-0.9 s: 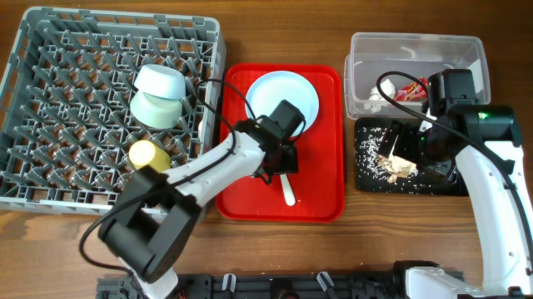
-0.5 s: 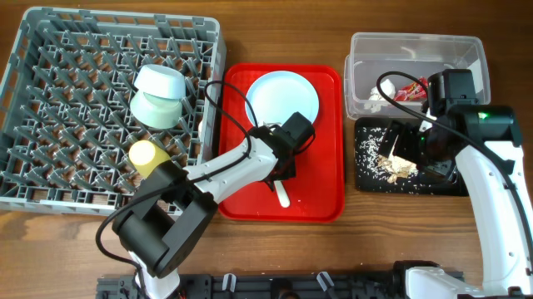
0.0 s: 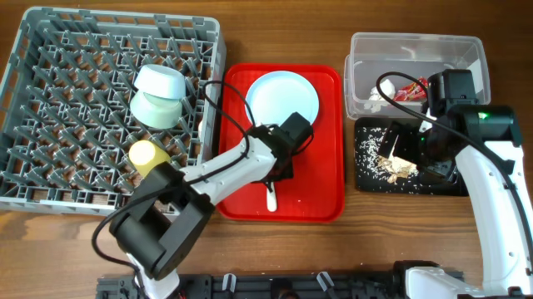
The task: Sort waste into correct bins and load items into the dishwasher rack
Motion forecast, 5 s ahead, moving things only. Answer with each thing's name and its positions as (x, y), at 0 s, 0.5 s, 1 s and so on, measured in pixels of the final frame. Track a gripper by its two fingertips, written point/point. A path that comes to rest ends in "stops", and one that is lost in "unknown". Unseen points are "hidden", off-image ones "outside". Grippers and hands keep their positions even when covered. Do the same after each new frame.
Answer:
white plastic spoon: (270, 173) (246, 169) (243, 169) (251, 169) (263, 170) (235, 138) (204, 107) (198, 102) stops
light blue plate: (282, 104) (282, 104) (282, 104) (282, 104) (282, 104) (282, 104) (282, 104) (282, 104) (275, 107) (268, 89) (232, 74)
robot's left gripper: (269, 172)/(270, 172) (227, 143)/(242, 142) (239, 153)/(261, 158) (249, 149)/(254, 150) (273, 164)/(273, 164) (260, 149)/(260, 149) (194, 102)/(194, 102) (216, 89)/(255, 96) (296, 122)/(317, 136) (306, 132)/(306, 132) (241, 64)/(241, 64)

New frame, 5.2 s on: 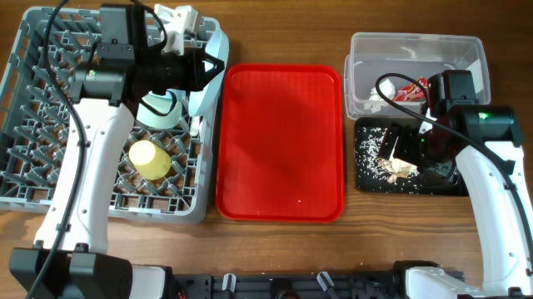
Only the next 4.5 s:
light blue plate: (208, 73) (202, 91) (199, 109) stops
robot's left gripper: (223, 65)/(223, 65) (195, 72)/(211, 70) (135, 112)/(176, 94) (120, 162)/(164, 143) (117, 182)/(162, 164) (118, 182)/(162, 165) (118, 182)/(162, 165) (118, 182)/(162, 165) (136, 161)/(177, 155) (145, 159)/(185, 157)
robot's right gripper: (383, 153)/(427, 170) (383, 153)/(427, 170) (358, 119)/(398, 125) (380, 138)/(426, 142) (395, 158)/(445, 163) (398, 150)/(449, 147) (368, 156)/(413, 149) stops

